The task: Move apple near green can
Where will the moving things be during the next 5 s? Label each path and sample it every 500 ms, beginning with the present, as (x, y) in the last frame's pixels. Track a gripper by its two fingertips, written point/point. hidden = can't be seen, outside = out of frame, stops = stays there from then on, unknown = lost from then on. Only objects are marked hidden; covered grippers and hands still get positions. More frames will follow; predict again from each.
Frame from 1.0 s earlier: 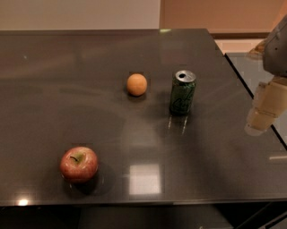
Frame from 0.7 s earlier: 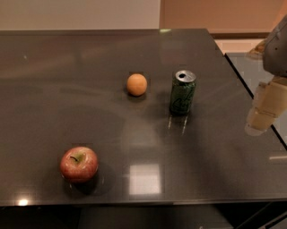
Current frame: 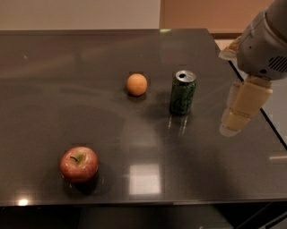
red apple: (79, 165) (79, 165) (79, 165) (79, 165) (79, 165) (79, 165) (79, 165) (79, 165) (79, 165) (78, 163) (81, 158)
robot gripper: (226, 132)/(222, 55) (194, 139)/(187, 59) (159, 149)/(151, 67) (131, 166)/(128, 85) (108, 181)/(106, 103) (101, 186)/(95, 110) (96, 189)/(88, 115) (94, 189)/(86, 119) (90, 190)/(84, 127) (85, 181)/(82, 143) (87, 174)/(85, 143)

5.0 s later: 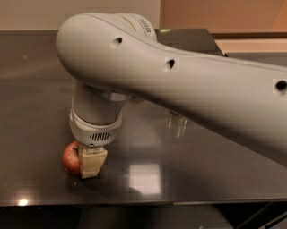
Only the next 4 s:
red apple: (81, 158) (103, 144) (129, 131) (141, 123) (144, 114) (147, 109) (149, 108) (151, 108) (152, 108)
robot gripper: (87, 174)/(85, 143) (109, 160)/(105, 129) (133, 146)/(130, 116) (145, 138)/(142, 108) (149, 128)/(145, 99) (151, 122)/(148, 95) (153, 120)/(150, 94) (156, 120)/(153, 94) (157, 120)/(154, 94)

